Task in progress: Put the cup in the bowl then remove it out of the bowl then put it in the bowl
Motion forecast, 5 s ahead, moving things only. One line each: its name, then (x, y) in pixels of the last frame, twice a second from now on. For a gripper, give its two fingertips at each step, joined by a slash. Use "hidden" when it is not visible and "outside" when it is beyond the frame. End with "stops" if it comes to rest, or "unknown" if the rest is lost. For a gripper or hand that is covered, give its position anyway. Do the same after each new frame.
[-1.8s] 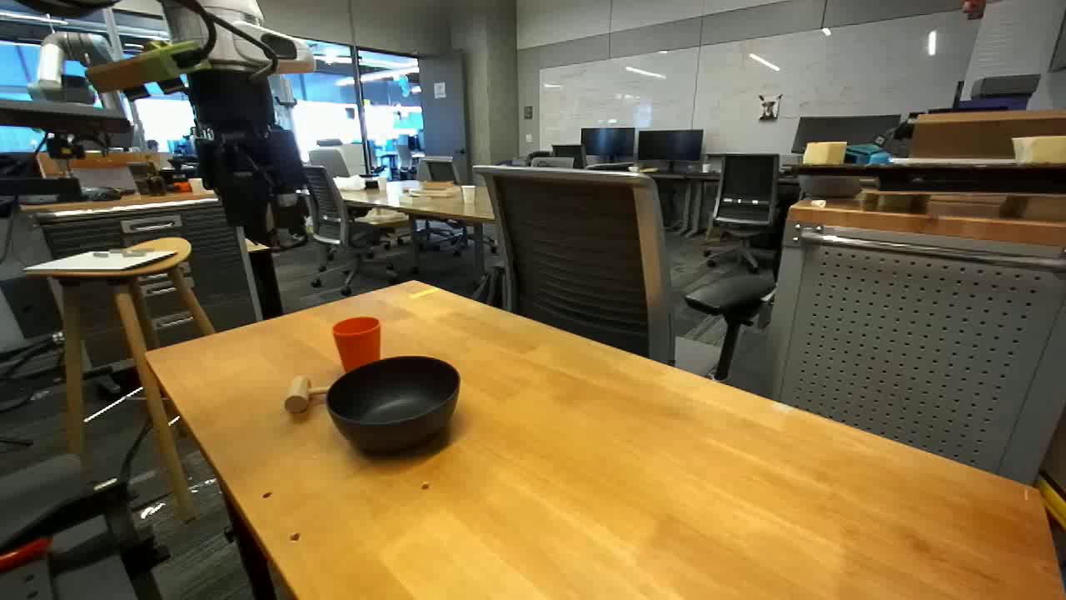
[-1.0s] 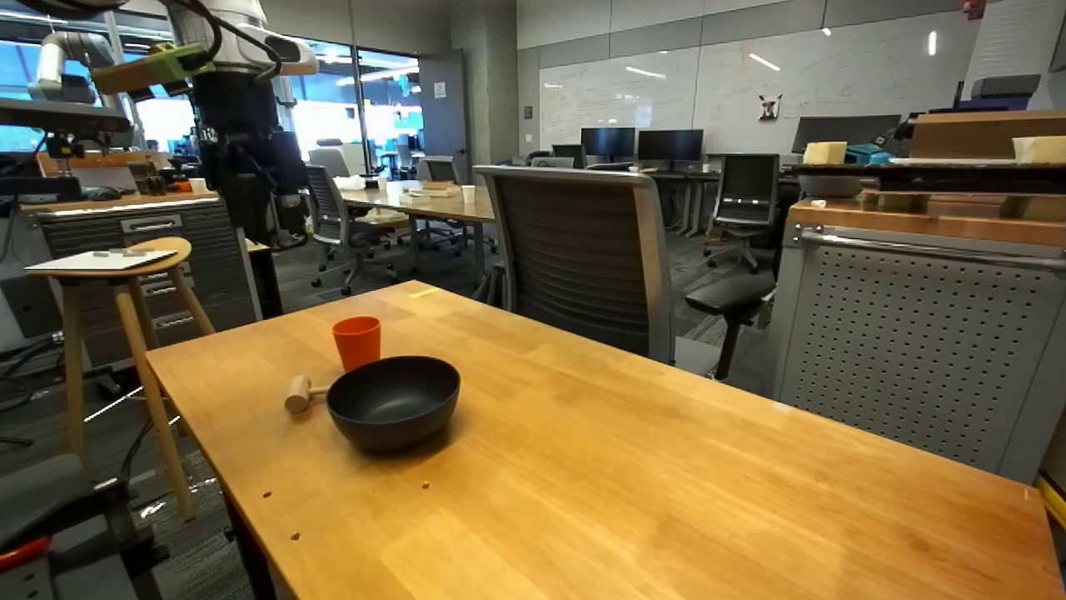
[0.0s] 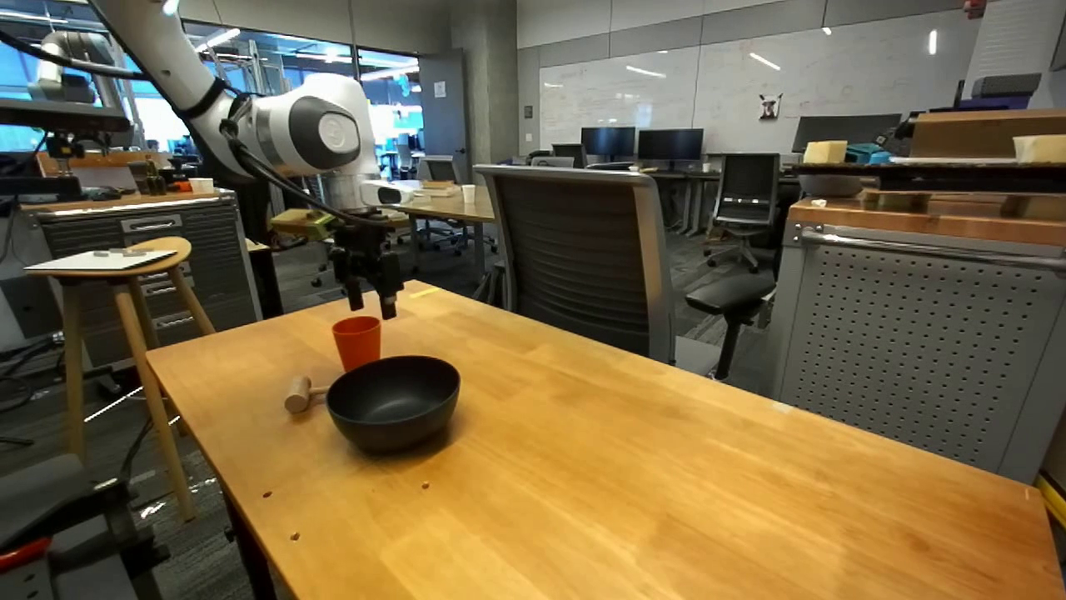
orange plastic cup: (358, 343) (357, 345) (363, 338) (385, 324) (400, 321) (378, 374) (389, 384) (388, 368) (376, 367) (385, 365) (388, 365)
black bowl: (393, 403) (393, 403) (393, 403) (393, 403) (393, 403) (393, 403) (392, 398) (388, 384) stops
gripper: (390, 317)/(359, 310) (378, 353)/(362, 346) (376, 339)/(375, 338) (427, 285)/(426, 284) (402, 317)/(402, 318) (380, 388)/(381, 388) (394, 388)/(394, 387) (394, 390)/(391, 378) (388, 374)/(370, 352) (395, 321)/(367, 309) (392, 294)/(363, 286)

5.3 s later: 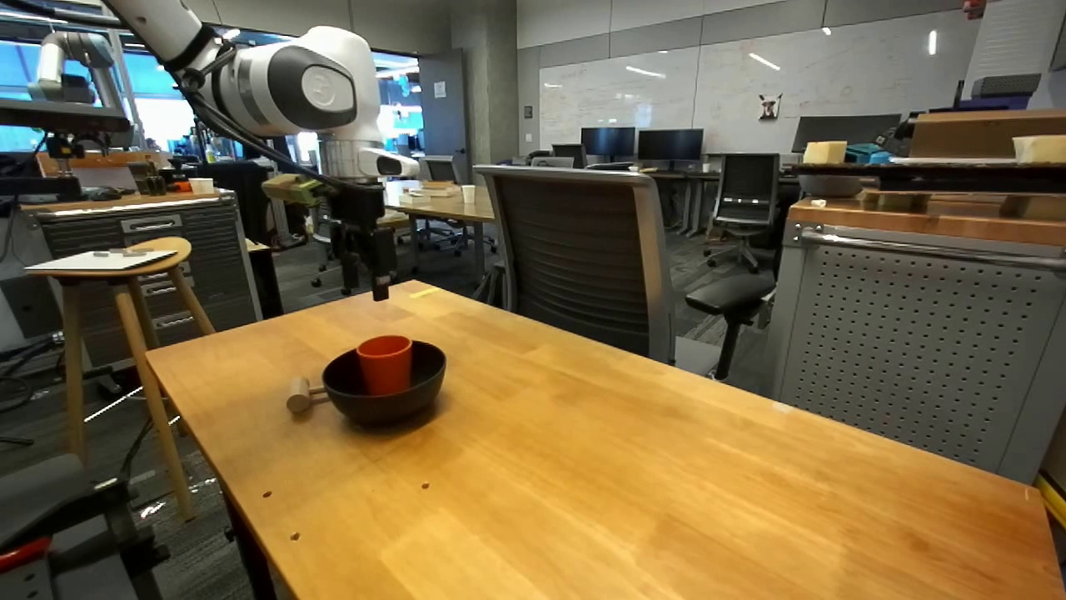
orange plastic cup: (385, 365) (384, 365) (384, 365) (390, 359) (390, 324) (364, 289) (331, 325) (323, 337) stops
gripper: (383, 299)/(354, 290) (376, 334)/(350, 323) (378, 363)/(359, 356) (375, 361)/(372, 360) (386, 312)/(385, 312) (355, 276)/(354, 276) (314, 318)/(312, 318) (315, 327)/(309, 327) (335, 317)/(306, 316) (337, 314)/(298, 313) (323, 328)/(296, 326)

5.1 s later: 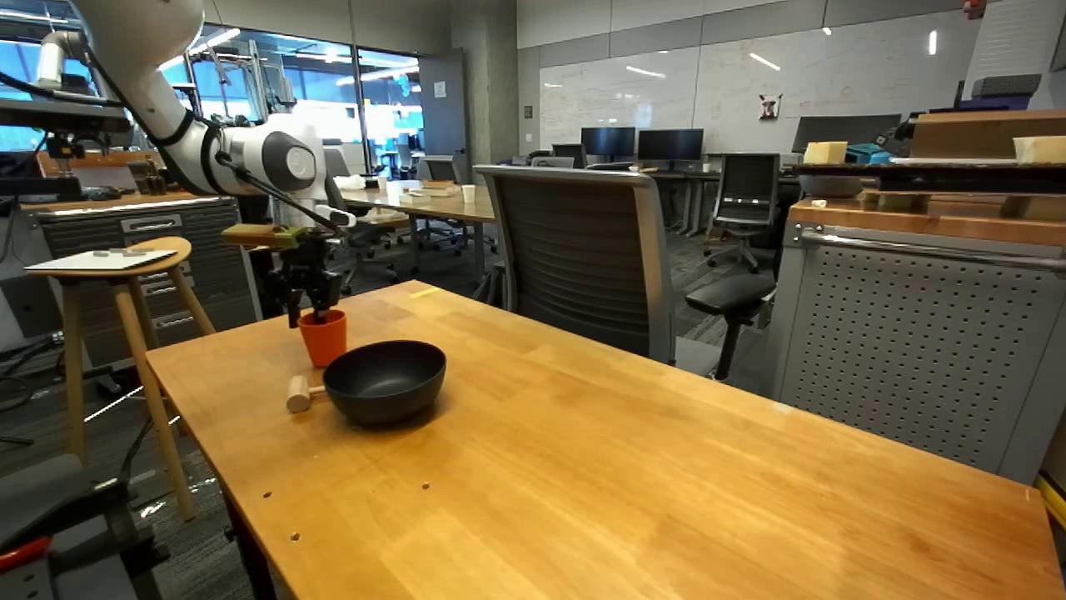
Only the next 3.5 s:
orange plastic cup: (323, 338) (330, 334) (380, 300) (390, 284) (390, 332) (390, 362) stops
gripper: (322, 329)/(297, 327) (315, 329)/(313, 329) (368, 295)/(366, 295) (383, 276)/(381, 276) (369, 338)/(367, 338) (386, 355)/(385, 354) (384, 349)/(370, 343) (383, 272)/(347, 266)

